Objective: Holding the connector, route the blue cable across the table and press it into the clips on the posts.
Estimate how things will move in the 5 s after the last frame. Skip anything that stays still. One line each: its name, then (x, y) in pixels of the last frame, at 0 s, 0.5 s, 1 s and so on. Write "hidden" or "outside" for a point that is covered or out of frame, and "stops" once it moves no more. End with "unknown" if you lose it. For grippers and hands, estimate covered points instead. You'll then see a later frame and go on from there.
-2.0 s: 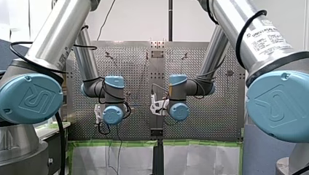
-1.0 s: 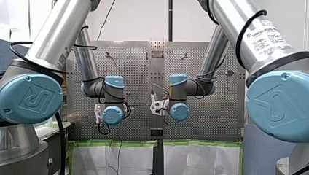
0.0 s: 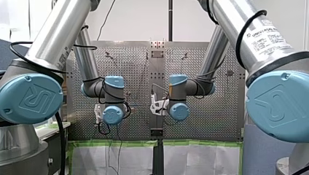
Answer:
thin blue cable: (120, 136) (120, 136) (120, 136) (120, 136) (120, 136) (120, 136) (119, 137) (114, 137) (114, 135) (117, 128) (114, 117)
robot's left gripper: (126, 106) (126, 106) (126, 106) (126, 106) (126, 106) (126, 106) (126, 106) (120, 106) (121, 106) (121, 94) (114, 77)
robot's right gripper: (165, 104) (165, 104) (165, 104) (165, 104) (165, 104) (165, 104) (165, 104) (168, 111) (169, 116) (159, 99) (151, 75)

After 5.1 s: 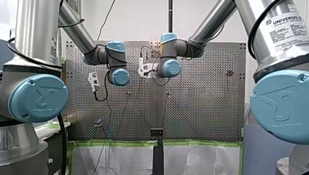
thin blue cable: (113, 115) (111, 108) (110, 102) (109, 101) (108, 100) (108, 99) (107, 99) stops
robot's left gripper: (112, 74) (104, 65) (106, 54) (102, 57) (103, 57) (103, 53) (103, 54) (100, 55) (99, 55) (96, 56) (99, 59)
robot's right gripper: (149, 74) (143, 75) (139, 67) (137, 62) (135, 60) (133, 54) (132, 51) (131, 50) (131, 56) (135, 58) (135, 59)

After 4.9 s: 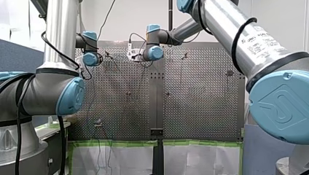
robot's left gripper: (99, 58) (96, 62) (98, 65) (98, 59) (105, 51) (112, 44) (115, 50) (119, 53) (120, 59) (119, 59) (116, 62)
robot's right gripper: (135, 59) (135, 59) (134, 59) (135, 59) (135, 59) (135, 59) (136, 59) (136, 59) (136, 59) (137, 60) (140, 66)

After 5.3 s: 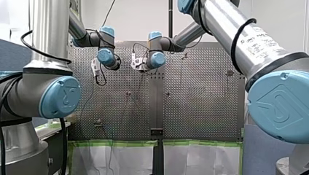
thin blue cable: (105, 106) (109, 109) (106, 111) (105, 112) (105, 112) (104, 112) (109, 112) stops
robot's left gripper: (118, 66) (120, 81) (120, 86) (120, 93) (120, 93) (119, 94) (120, 95) (119, 91) (119, 92) (120, 97) (118, 97)
robot's right gripper: (140, 70) (141, 75) (141, 89) (143, 93) (145, 95) (147, 97) (149, 96) (151, 95) stops

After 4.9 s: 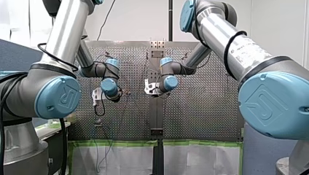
thin blue cable: (109, 111) (111, 111) (111, 110) (110, 110) (111, 110) (111, 110) (111, 110) (111, 110) (112, 107) (114, 102) (115, 98)
robot's left gripper: (118, 97) (123, 91) (130, 88) (136, 92) (139, 91) (140, 95) (137, 102) (138, 101) (137, 92) (138, 80) (138, 69)
robot's right gripper: (153, 95) (153, 95) (155, 94) (155, 95) (155, 94) (155, 94) (155, 94) (156, 94) (156, 88) (159, 77) (162, 68)

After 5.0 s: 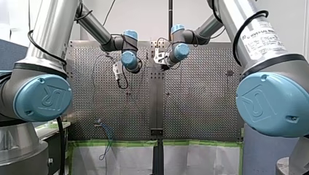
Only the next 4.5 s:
thin blue cable: (115, 98) (115, 94) (116, 91) stops
robot's left gripper: (138, 69) (139, 57) (140, 48) (140, 59) (140, 57) (138, 61) (138, 55) (138, 57) (140, 56) (139, 63)
robot's right gripper: (162, 68) (161, 54) (164, 46) (164, 56) (165, 57) (164, 57) (165, 54) (166, 54) (168, 55) (170, 58)

